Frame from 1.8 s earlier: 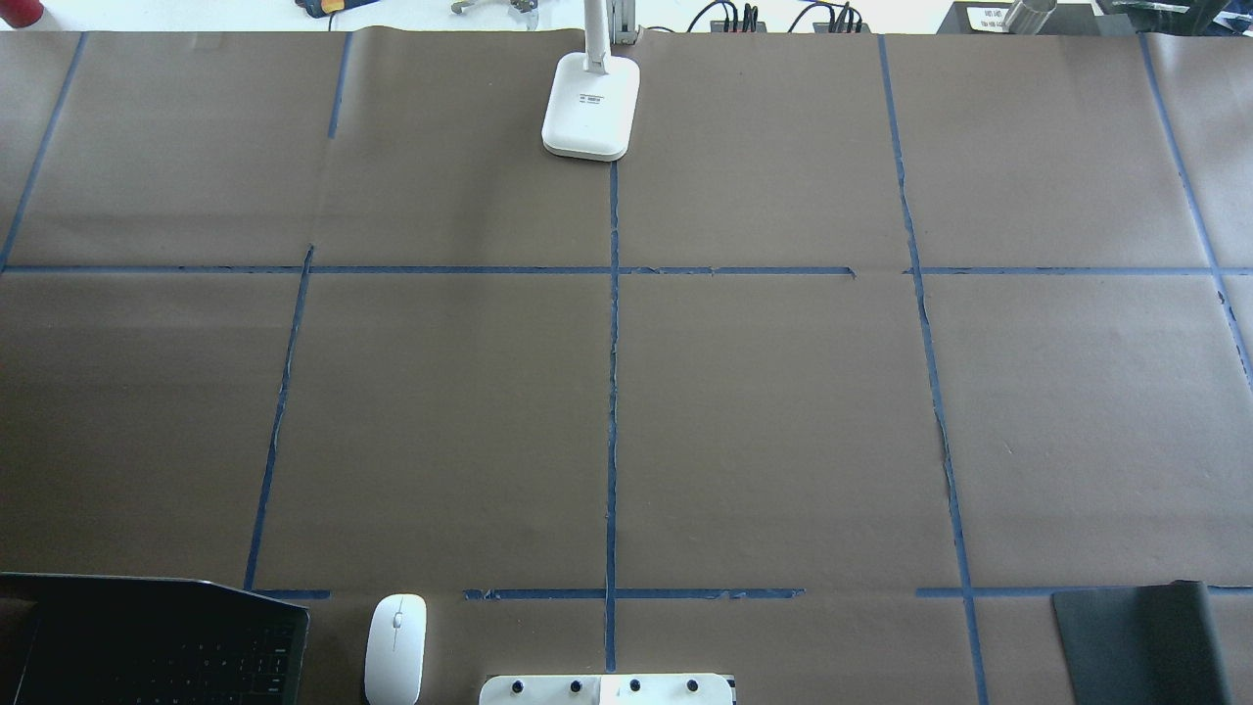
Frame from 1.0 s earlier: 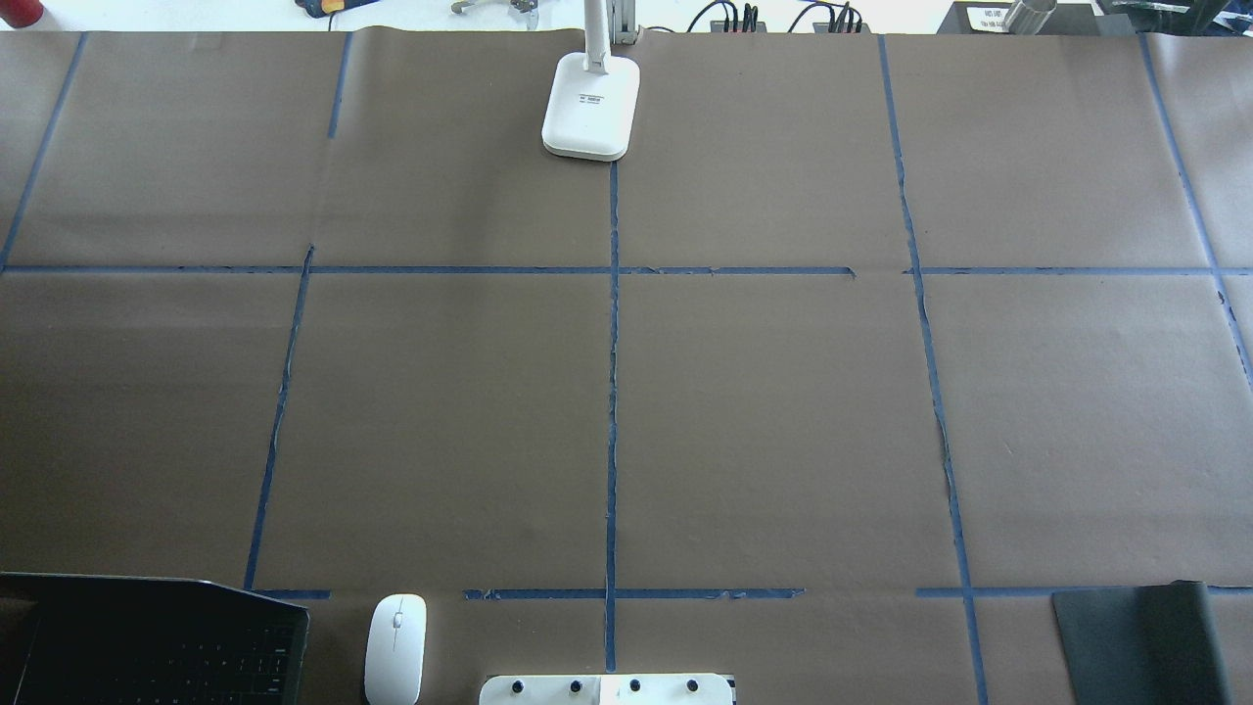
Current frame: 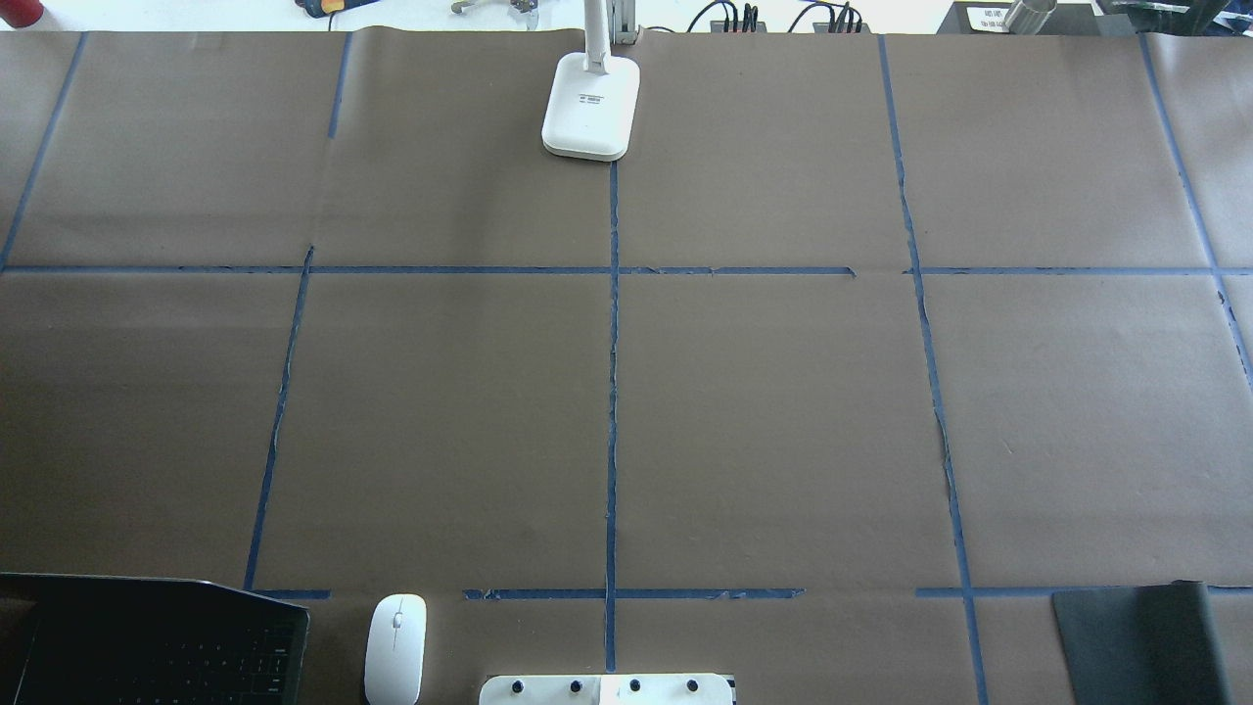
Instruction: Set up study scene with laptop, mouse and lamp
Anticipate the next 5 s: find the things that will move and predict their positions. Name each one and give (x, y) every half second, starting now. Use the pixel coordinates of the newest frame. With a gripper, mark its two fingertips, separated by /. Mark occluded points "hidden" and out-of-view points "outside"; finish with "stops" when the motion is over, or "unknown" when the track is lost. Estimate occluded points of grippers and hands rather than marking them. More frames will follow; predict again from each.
grey laptop: (149, 666) (149, 666) (149, 666) (149, 666) (149, 666) (149, 666) (150, 663) (153, 646) (161, 644) (187, 586) (213, 528)
robot's left gripper: outside outside outside (17, 441)/outside (35, 485)/outside (51, 516)/(6, 616) (82, 528)/(48, 604) (101, 550)/(97, 558) (102, 550)/(99, 555) (117, 484)/(115, 490) (150, 414)/(148, 420)

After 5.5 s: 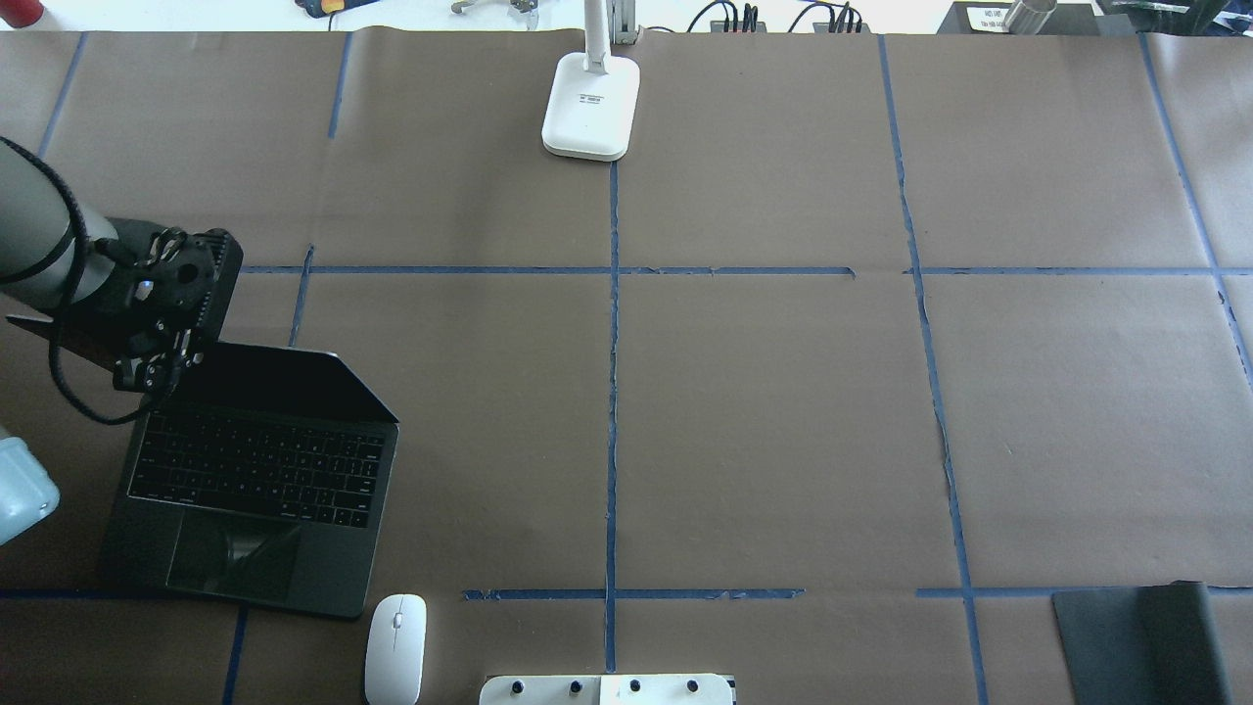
grey laptop: (239, 470) (337, 400) (436, 329) (535, 259) stops
robot's left gripper: (221, 350)/(219, 355) (298, 279)/(297, 284) (411, 212)/(410, 216) (527, 149)/(527, 153) (561, 140)/(561, 148) (577, 125)/(578, 144) (569, 94)/(570, 124) (489, 103)/(487, 148) (291, 137)/(291, 195) (95, 143)/(115, 219) outside

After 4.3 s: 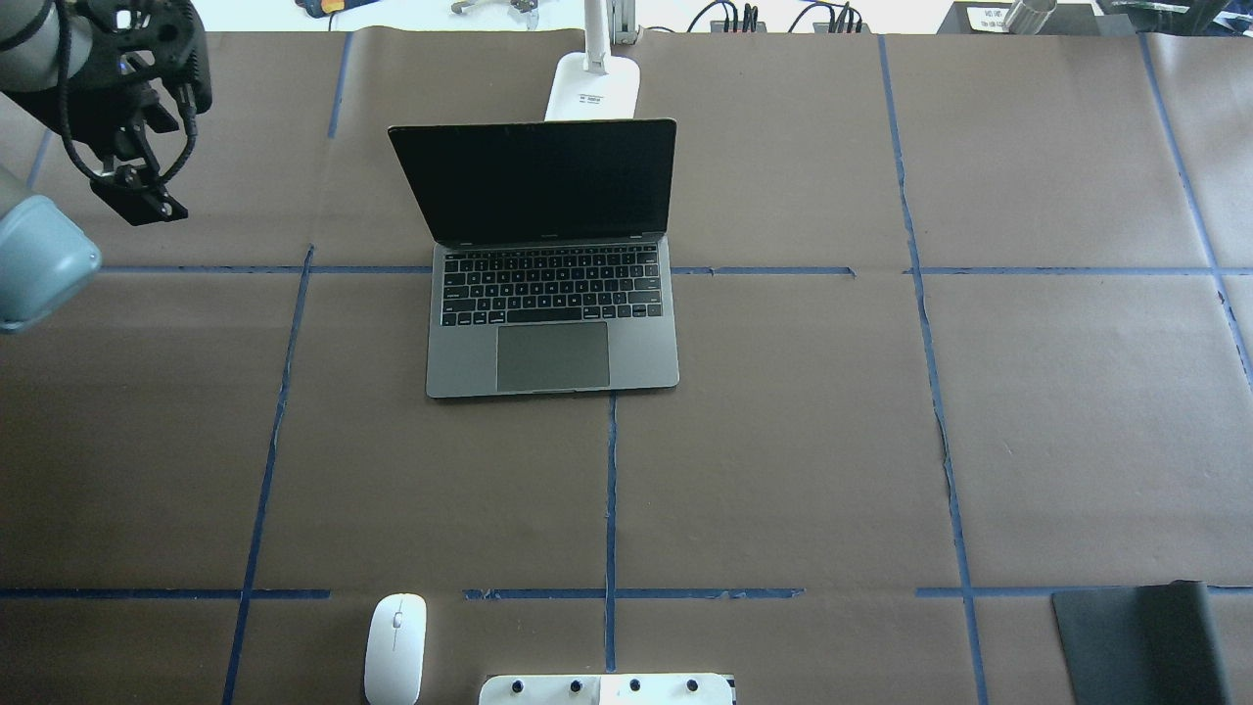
dark mouse pad: (1141, 654) (1141, 654) (1141, 654) (1141, 654) (1141, 654) (1141, 654) (1143, 655) (1146, 656) (1138, 653) (1112, 644) (1012, 546)
robot's left gripper: (163, 143)/(172, 214) outside outside outside stops
robot's right gripper: outside outside outside (1224, 493)/outside (1165, 560)/(1234, 564) (1186, 606)/outside (1173, 618)/(1231, 619) (1177, 624)/(1207, 623) (1187, 624)/(1188, 624) (1133, 568)/(1134, 569) (1044, 497)/(1045, 497)

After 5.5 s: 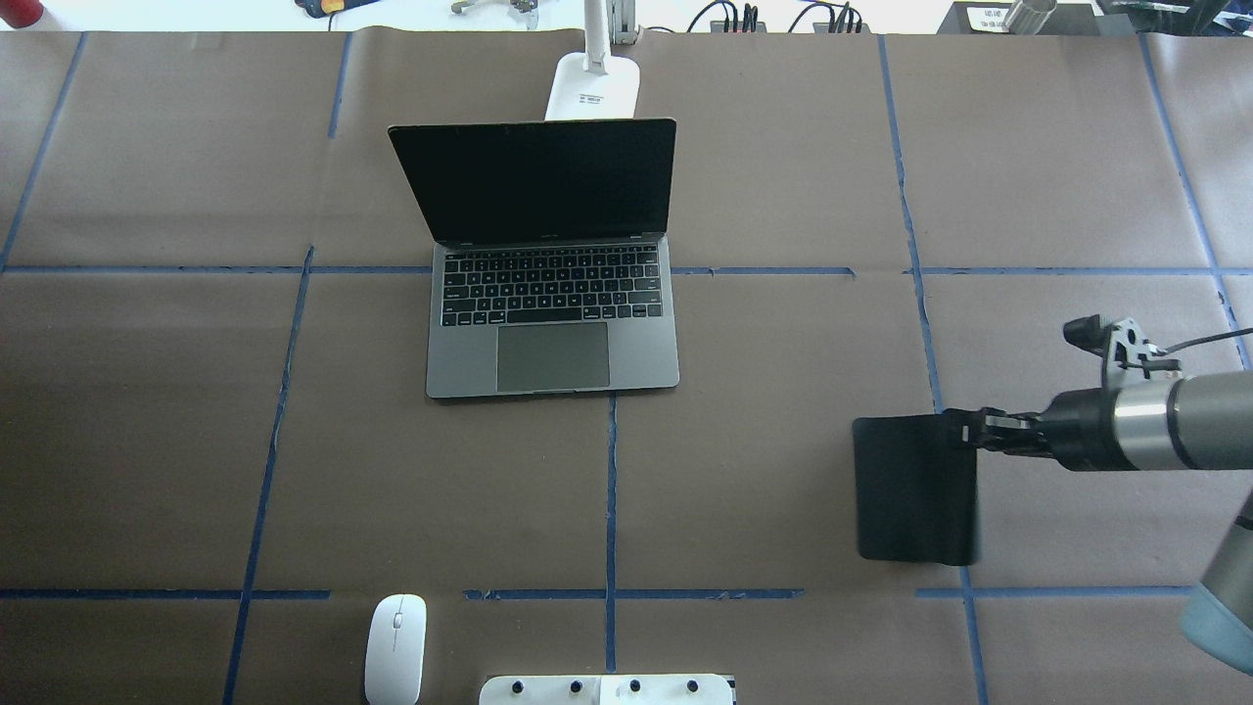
dark mouse pad: (916, 488) (789, 400) (765, 345) (790, 321) (799, 319) stops
robot's left gripper: outside outside outside outside outside outside outside/(8, 322) (72, 355)/(152, 375) (194, 471)/(279, 481) (285, 592)/(370, 599) (348, 634)/(431, 635)
robot's right gripper: (908, 415)/(909, 415) (820, 341)/(821, 341) (828, 289)/(829, 290) (828, 278)/(834, 279) (811, 272)/(866, 281) (874, 289)/(942, 291) (1030, 322)/(1102, 305) (1237, 343)/outside outside outside outside

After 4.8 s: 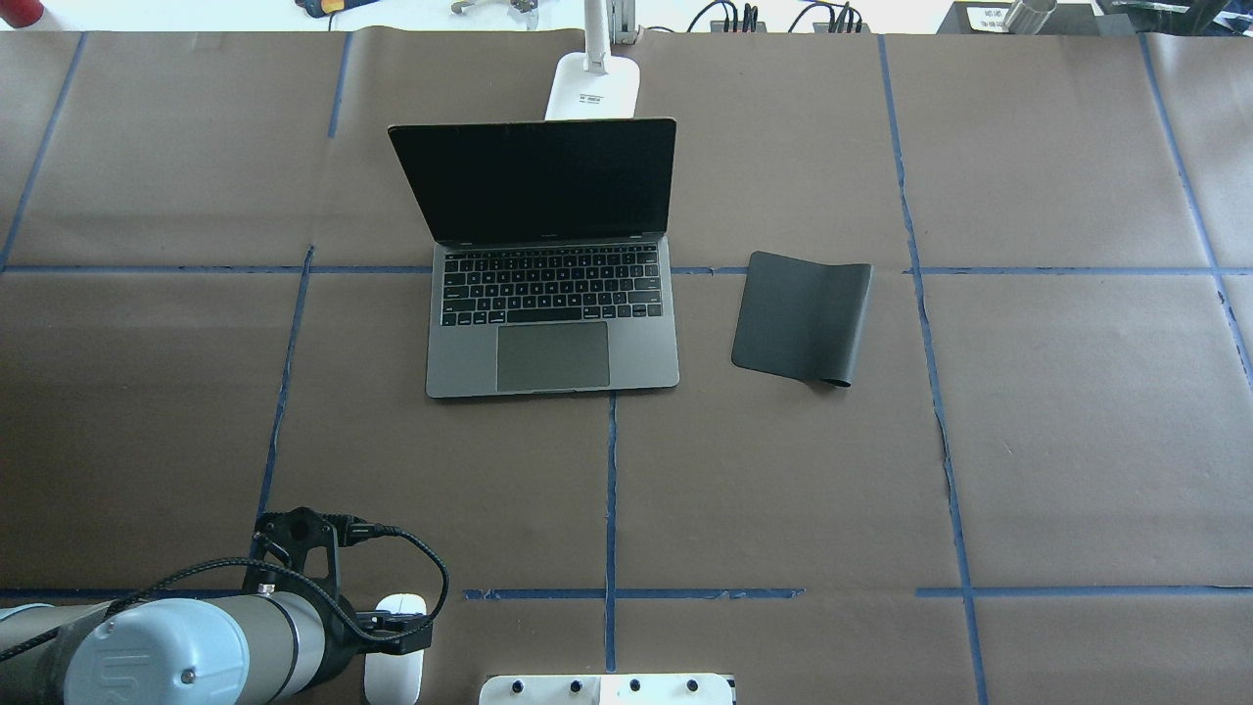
white computer mouse: (395, 650) (395, 650) (395, 650) (394, 651) (392, 652) (411, 618) (470, 537) (558, 459) (648, 396) hidden hidden
robot's left gripper: (335, 623)/(418, 628) (354, 645)/(436, 645) (351, 648)/(431, 647) (366, 648)/(420, 648) (372, 645)/(426, 644) (395, 601)/(451, 600) (450, 524)/(508, 521) (543, 443)/(597, 439) (673, 374)/(724, 368) (768, 325)/(816, 316) (781, 308)/(827, 297)

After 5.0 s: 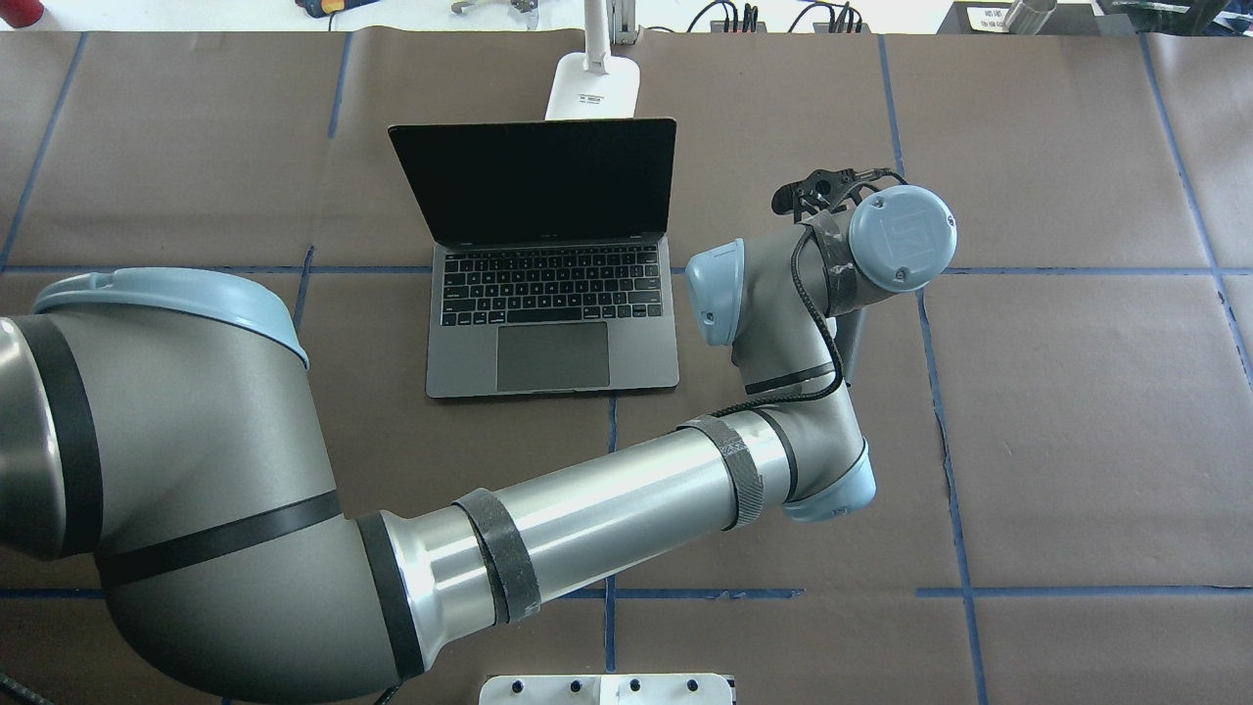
robot's left gripper: (781, 308)/(827, 297) (802, 324)/(873, 307) (796, 327)/(872, 313) (633, 329)/(712, 336) (447, 309)/(514, 349) (211, 273)/(272, 323) outside outside outside outside outside

